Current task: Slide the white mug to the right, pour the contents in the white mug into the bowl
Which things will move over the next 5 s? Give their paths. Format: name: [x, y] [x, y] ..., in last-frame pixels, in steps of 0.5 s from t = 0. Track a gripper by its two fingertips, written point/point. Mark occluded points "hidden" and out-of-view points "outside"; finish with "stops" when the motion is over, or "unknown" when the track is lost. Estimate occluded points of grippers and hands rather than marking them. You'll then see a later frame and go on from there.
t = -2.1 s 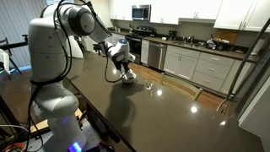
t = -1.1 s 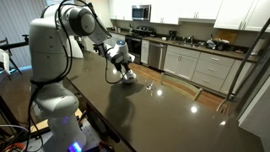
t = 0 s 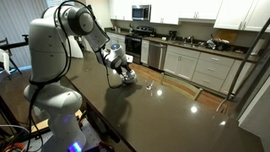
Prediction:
white mug: [131, 75] [131, 75] [131, 75] [130, 73] [130, 72] [130, 70] [131, 68] stops
gripper: [129, 72]/[129, 72] [129, 73]/[129, 72] [129, 73]/[128, 72] [129, 71]/[128, 70] [128, 70]/[127, 70] [128, 69]/[127, 69] [130, 66]/[129, 65] stops

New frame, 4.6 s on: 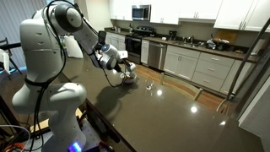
white mug: [131, 67] [131, 66] [131, 64] [131, 62] [131, 63] [131, 66] [131, 69] [131, 65] [131, 60] [130, 59] [130, 62]
gripper: [129, 66]/[128, 66] [129, 65]/[128, 64] [130, 64]/[129, 63] [129, 61]/[128, 61] [128, 62]/[127, 61] [128, 66]/[127, 65] [129, 68]/[128, 67] [130, 64]/[129, 64] [129, 59]/[128, 58] [127, 55]/[126, 55] [128, 61]/[127, 60]

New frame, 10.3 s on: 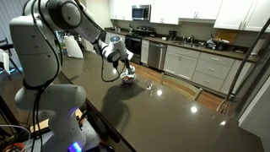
white mug: [130, 70] [131, 72] [134, 73] [137, 73] [137, 73] [136, 75] [136, 76] [136, 76] [134, 79] stops
gripper: [129, 68]/[129, 67] [130, 70]/[129, 68] [133, 70]/[133, 69] [135, 71]/[135, 70] [135, 71]/[135, 70] [135, 72]/[135, 70] [134, 73]/[134, 72] [135, 73]/[135, 72] [134, 75]/[134, 74] stops

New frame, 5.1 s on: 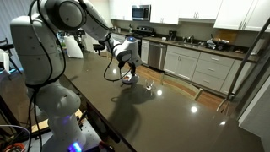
white mug: [134, 79] [135, 81] [136, 82] [137, 83] [139, 84] [139, 85] [139, 85] [141, 87] [143, 87] [145, 89] [145, 91]
gripper: [134, 75]/[134, 74] [135, 78]/[135, 77] [137, 78]/[137, 77] [139, 79]/[139, 78] [140, 81]/[141, 80] [141, 82]/[142, 81] [141, 82]/[142, 81] [142, 84]/[143, 83] [145, 85]/[147, 84] [146, 86]/[148, 85] [147, 88]/[148, 87]

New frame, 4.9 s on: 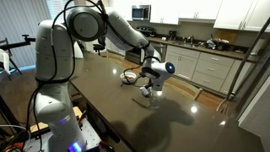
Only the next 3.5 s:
white mug: [145, 91] [145, 91] [146, 91] [147, 91] [150, 92] stops
gripper: [147, 88]/[148, 87] [146, 88]/[148, 87] [147, 89]/[149, 88] [149, 91]/[150, 91] [152, 93]/[154, 92] [152, 94]/[155, 92] [153, 95]/[160, 90] [150, 89]/[155, 81]

